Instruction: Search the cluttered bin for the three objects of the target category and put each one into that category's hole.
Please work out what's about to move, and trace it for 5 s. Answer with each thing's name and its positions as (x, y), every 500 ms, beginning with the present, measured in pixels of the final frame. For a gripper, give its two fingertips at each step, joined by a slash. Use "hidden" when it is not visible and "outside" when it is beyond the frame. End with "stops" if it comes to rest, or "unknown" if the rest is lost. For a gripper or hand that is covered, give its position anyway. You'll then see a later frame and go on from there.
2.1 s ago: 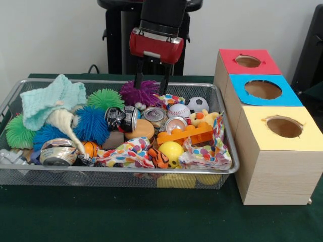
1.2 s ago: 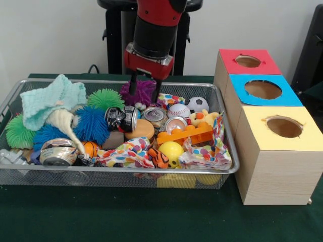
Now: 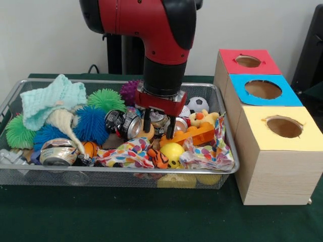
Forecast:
yellow plush duck: (204, 119) (204, 119) (204, 119) (204, 119) (204, 118) (204, 118) (204, 117) (204, 116) (203, 127) (204, 130) (195, 117)
crushed black can: (123, 124) (124, 125) (122, 131) (122, 135) stops
orange toy brick: (187, 136) (188, 137) (188, 136) (189, 135) (189, 135) (189, 135) (188, 135) (186, 135) (181, 138) stops
gripper: (162, 136)/(146, 131) (162, 139)/(146, 134) (163, 139)/(147, 134) (171, 128)/(155, 123) (175, 119)/(158, 114) (180, 120)/(163, 115) (196, 115)/(179, 111) (203, 112)/(187, 109) (201, 124)/(191, 122) (198, 128)/(198, 128) (186, 112)/(186, 112)

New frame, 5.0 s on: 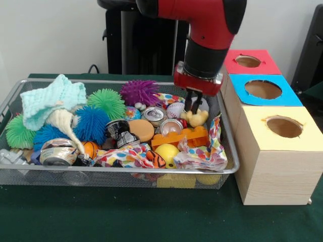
yellow plush duck: (195, 117) (164, 110) (147, 121) (143, 126) (145, 132) (150, 138) (153, 139) (154, 140) (158, 138) (165, 134) (174, 130)
small polka-dot paper: (126, 157) (126, 157) (126, 157) (126, 157) (126, 158) (126, 159) (126, 159) (126, 159) (131, 155) (133, 153) (131, 155)
crushed black can: (122, 135) (122, 135) (122, 135) (122, 135) (121, 135) (120, 137) (120, 138) (120, 138) (122, 134) (120, 137) (115, 145)
orange toy brick: (180, 139) (179, 137) (179, 138) (179, 138) (180, 138) (183, 136) (186, 135) (187, 134) (190, 132) (195, 132) (200, 134)
black and red can: (172, 128) (167, 129) (167, 129) (167, 129) (169, 129) (170, 129) (171, 129) (171, 128) (176, 126) (184, 122) (194, 118)
gripper: (188, 114)/(188, 114) (160, 105)/(160, 105) (137, 115)/(137, 115) (132, 122)/(132, 122) (134, 128)/(134, 128) (136, 143)/(136, 143) (139, 145)/(139, 145) (141, 145)/(141, 145) (144, 144)/(144, 144) (154, 141)/(154, 141) (164, 130)/(164, 130)

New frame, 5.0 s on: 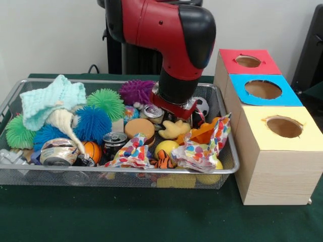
yellow plush duck: (174, 130) (170, 131) stops
gripper: (164, 130)/(164, 130) (154, 132)/(154, 132) (132, 126)/(132, 126) (103, 115)/(102, 114) (105, 119)/(91, 110) (128, 125)/(113, 117) (154, 128)/(138, 121) (184, 130)/(166, 123) (197, 141)/(179, 135) (199, 155)/(181, 149) (191, 154)/(187, 153)

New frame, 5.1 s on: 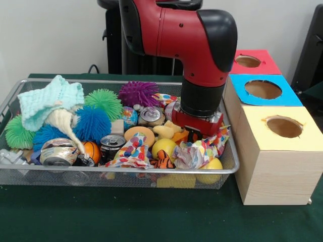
large polka-dot paper: (201, 151) (197, 150) (154, 143) (115, 132) (109, 118) (124, 107) (129, 114) stops
gripper: (189, 153)/(189, 153) (180, 151)/(180, 151) (144, 134)/(144, 134) (100, 112)/(100, 112) (103, 96)/(103, 96) (119, 80)/(111, 76) (134, 78)/(119, 71) (170, 86)/(154, 79) (187, 111)/(169, 105) (177, 128)/(160, 120) (193, 118)/(178, 109)

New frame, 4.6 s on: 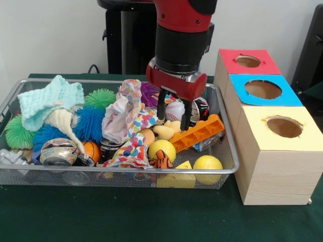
orange toy brick: (197, 134) (197, 134) (197, 134) (197, 134) (197, 134) (193, 144) (192, 149) stops
crushed clear plastic bottle: (207, 139) (207, 139) (207, 139) (207, 139) (207, 139) (207, 134) stops
gripper: (177, 127)/(159, 119) (196, 118)/(181, 108) (201, 123)/(189, 113) (183, 127)/(174, 116) (181, 120)/(174, 110) (186, 128)/(178, 118) (191, 137)/(183, 127) (195, 134)/(187, 125) (203, 122)/(194, 113) (198, 128)/(190, 119) (198, 137)/(191, 128)

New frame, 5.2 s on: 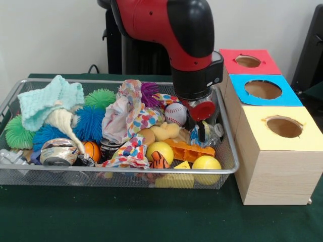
gripper: (198, 138)/(191, 128) (194, 132)/(193, 131) (201, 123)/(201, 123) (206, 101)/(206, 101) (183, 101)/(183, 101) (163, 112)/(163, 112) (161, 120)/(144, 110) (166, 129)/(147, 120) (169, 139)/(149, 130) (167, 144)/(148, 136) (178, 143)/(159, 135)

